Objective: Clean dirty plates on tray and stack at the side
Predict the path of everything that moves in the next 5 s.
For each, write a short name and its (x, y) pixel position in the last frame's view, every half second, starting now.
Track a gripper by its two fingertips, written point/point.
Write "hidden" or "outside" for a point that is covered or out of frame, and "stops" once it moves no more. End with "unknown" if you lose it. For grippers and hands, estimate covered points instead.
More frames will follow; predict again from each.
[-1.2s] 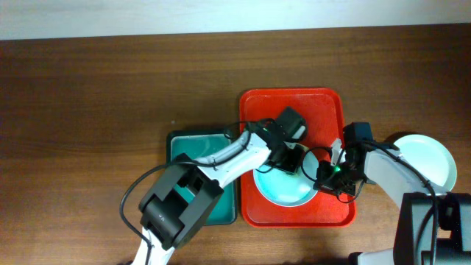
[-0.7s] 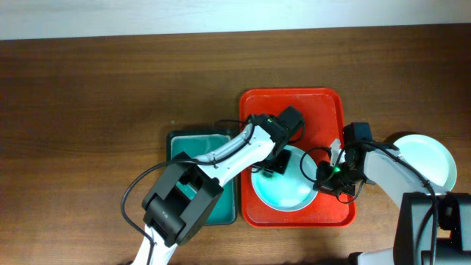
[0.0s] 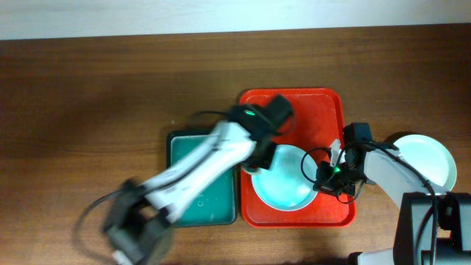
light blue plate: (285, 178) (285, 178) (240, 168) (203, 149) (209, 137) (211, 136) (236, 139) (351, 155) (422, 166) stops
green and yellow sponge: (252, 166) (207, 180) (208, 176) (208, 176) hidden hidden hidden hidden (208, 176) stops
robot's left gripper: (259, 164)/(259, 164) (201, 174)/(212, 174) (143, 164)/(185, 154) (142, 168)/(184, 159) stops
robot's right gripper: (315, 190)/(316, 190) (315, 189)/(315, 189) (256, 165)/(257, 165) (241, 140)/(242, 140) (254, 133)/(254, 133) (253, 128)/(253, 128) (278, 145)/(279, 145) (439, 179)/(439, 179) (388, 133)/(403, 143) (346, 184)/(392, 170) (307, 171)/(343, 156)

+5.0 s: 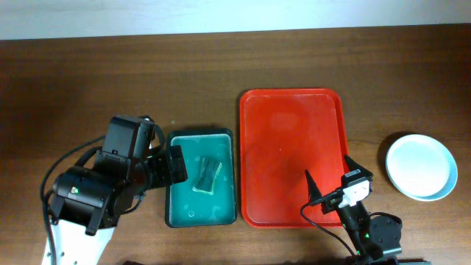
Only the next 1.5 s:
robot's left gripper: (142, 168)/(184, 159) (124, 161)/(167, 149) (108, 164)/(143, 157) (119, 172)/(151, 163)

